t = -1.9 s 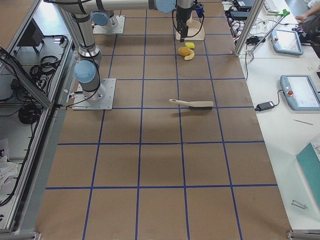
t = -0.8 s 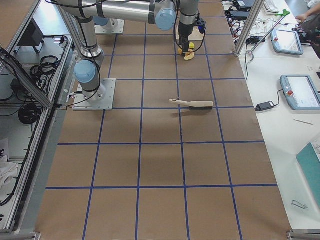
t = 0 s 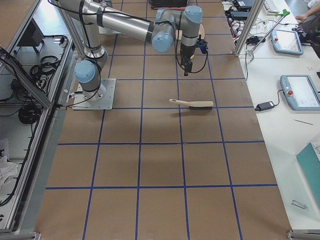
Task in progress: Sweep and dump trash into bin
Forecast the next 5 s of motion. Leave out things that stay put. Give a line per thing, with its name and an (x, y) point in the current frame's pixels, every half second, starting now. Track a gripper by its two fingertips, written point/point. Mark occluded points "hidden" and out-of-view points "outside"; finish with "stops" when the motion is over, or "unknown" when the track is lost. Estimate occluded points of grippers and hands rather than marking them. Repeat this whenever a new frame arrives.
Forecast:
beige hand brush with black bristles: (195, 104) (195, 104) (195, 104) (195, 104) (195, 104) (196, 104) (196, 104) (196, 104) (200, 93) (194, 76) (189, 66)
robot's left gripper: outside outside outside outside outside outside outside outside outside outside outside/(175, 0)
robot's right gripper: (183, 66)/(186, 76) (184, 68)/(187, 79) (184, 73)/(187, 83) (181, 88)/(182, 99) (178, 96)/(179, 105) (178, 99)/(179, 107) (179, 101)/(179, 107) (180, 102)/(180, 106) (184, 92)/(185, 95) (178, 72)/(179, 75) (172, 61)/(171, 64)

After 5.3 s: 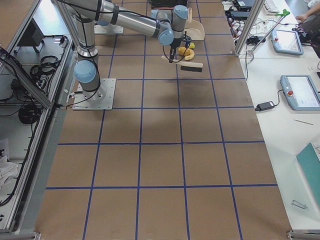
beige hand brush with black bristles: (186, 64) (186, 63) (187, 62) (187, 60) (185, 59) (182, 57) (182, 56) (181, 55) (180, 53) (181, 50) (182, 47)
golden bread roll: (184, 51) (184, 51) (184, 51) (184, 51) (184, 51) (184, 51) (184, 51) (184, 50) (184, 50) (184, 47) (184, 44)
curved croissant: (190, 55) (190, 55) (190, 55) (190, 55) (190, 55) (190, 55) (190, 54) (190, 54) (189, 52) (189, 49) (189, 46)
robot's left gripper: (180, 5)/(178, 12) (186, 14)/(178, 19) (192, 15)/(182, 16) (194, 17)/(184, 16) (192, 17)/(182, 16) (194, 17)/(184, 16) (192, 18)/(188, 18) stops
robot's right gripper: (171, 60)/(171, 63) (170, 58)/(170, 60) (172, 57)/(172, 59) (172, 57)/(172, 59) (170, 54)/(169, 56) (168, 53)/(168, 55) (169, 52)/(168, 54) (167, 50)/(166, 52) (166, 49)/(166, 51) (167, 49)/(166, 52) (168, 45)/(168, 48)

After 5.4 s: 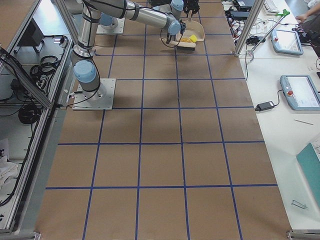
beige hand brush with black bristles: (182, 44) (184, 38) (186, 36) (189, 37) (193, 40) (206, 62) (204, 79) (202, 96) (201, 100) stops
yellow sponge: (193, 38) (195, 33) (196, 31) (196, 30) (196, 29) hidden hidden hidden hidden hidden hidden
golden bread roll: (185, 41) (185, 35) (186, 32) (186, 31) (186, 29) hidden hidden hidden hidden hidden hidden
curved croissant: (189, 43) (190, 37) (190, 33) (190, 32) (190, 32) hidden hidden hidden hidden hidden hidden
robot's left gripper: (191, 18)/(188, 18) (191, 18)/(188, 18) (191, 18)/(188, 18) (191, 18)/(188, 18) (191, 16)/(187, 16) (188, 7)/(185, 7) outside outside outside outside outside
robot's right gripper: (168, 41)/(167, 44) (169, 35)/(169, 38) (169, 30)/(169, 32) (172, 29)/(172, 32) (179, 37)/(179, 40) (189, 61)/(190, 63) (190, 87)/(190, 90) (187, 99)/(187, 102) (183, 97)/(183, 100) stops

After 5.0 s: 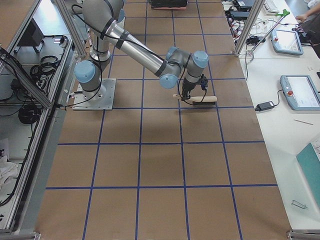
robot's left gripper: outside outside outside outside outside outside (193, 0)/outside (196, 17)/(193, 16) (197, 19)/(194, 19) (195, 20)/(191, 20) (194, 19)/(190, 19)
robot's right gripper: (183, 97)/(183, 100) (182, 97)/(182, 101) (182, 98)/(182, 101) (184, 96)/(184, 102) (190, 80)/(192, 90) (184, 45)/(186, 56) (173, 29)/(175, 40) (171, 29)/(173, 39) (176, 30)/(178, 40) stops

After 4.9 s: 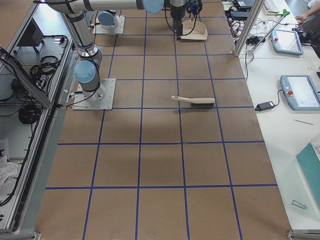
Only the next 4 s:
robot's left gripper: (194, 19)/(190, 19) (193, 19)/(190, 19) (194, 19)/(190, 19) (195, 19)/(188, 18) (196, 10)/(188, 10) outside outside outside outside

